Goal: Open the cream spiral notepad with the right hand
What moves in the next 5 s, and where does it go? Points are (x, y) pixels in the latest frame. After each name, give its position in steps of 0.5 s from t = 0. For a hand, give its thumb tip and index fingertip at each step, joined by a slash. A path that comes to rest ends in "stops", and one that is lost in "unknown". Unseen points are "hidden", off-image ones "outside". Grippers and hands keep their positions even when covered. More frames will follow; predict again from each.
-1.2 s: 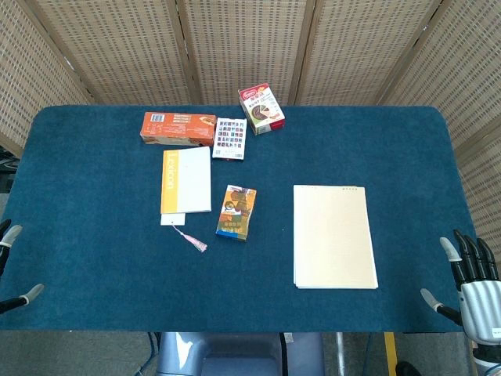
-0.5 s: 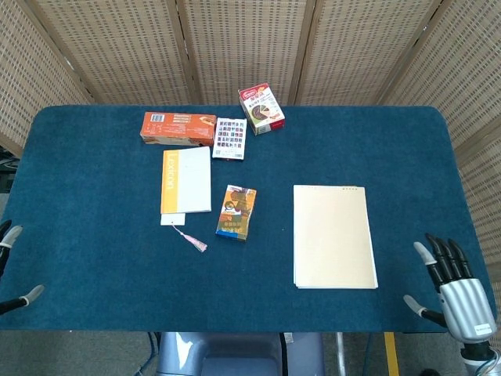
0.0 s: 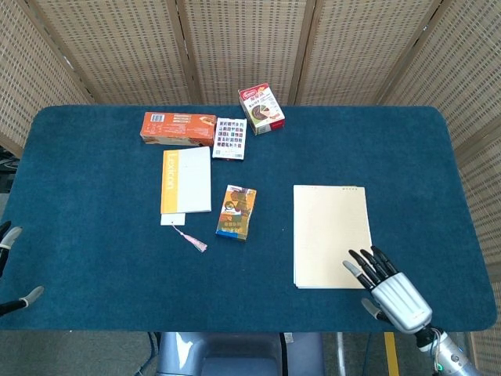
cream spiral notepad: (333, 237) (333, 237) (333, 237) (333, 237) (333, 236) (333, 232) (333, 228) (332, 220) (333, 207) (334, 200) (333, 199)
right robot hand: (362, 300)/(344, 262) (342, 298)/(317, 266) (335, 288)/(312, 258) (332, 286)/(310, 258) (330, 286)/(309, 260) (331, 279)/(311, 255) (330, 275)/(312, 251) (329, 265)/(312, 241) (334, 247)/(320, 223) (339, 234)/(327, 209) (335, 224)/(323, 202)

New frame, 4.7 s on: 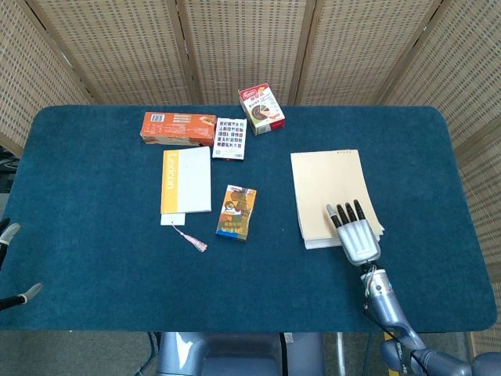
cream spiral notepad: (334, 199) (333, 199) (332, 200) (333, 202) (328, 227) (323, 255) (321, 284) (322, 306) (320, 299) (320, 281) (317, 265)
left robot hand: (41, 284)/(20, 225) (42, 283)/(19, 224) (40, 282)/(17, 223) (42, 283)/(20, 223) (44, 285)/(24, 225) (45, 286)/(25, 226) (46, 286)/(26, 226) (46, 287)/(27, 226) (47, 286)/(27, 226) (46, 282)/(25, 223) (46, 273)/(24, 214)
right robot hand: (341, 231)/(328, 205) (333, 223)/(322, 204) (330, 219)/(320, 208) (333, 219)/(324, 210) (333, 242)/(323, 234) (335, 273)/(324, 267) (338, 304)/(326, 301) (340, 325)/(329, 325) (344, 279)/(335, 274) (331, 216)/(323, 210) (306, 182)/(301, 175)

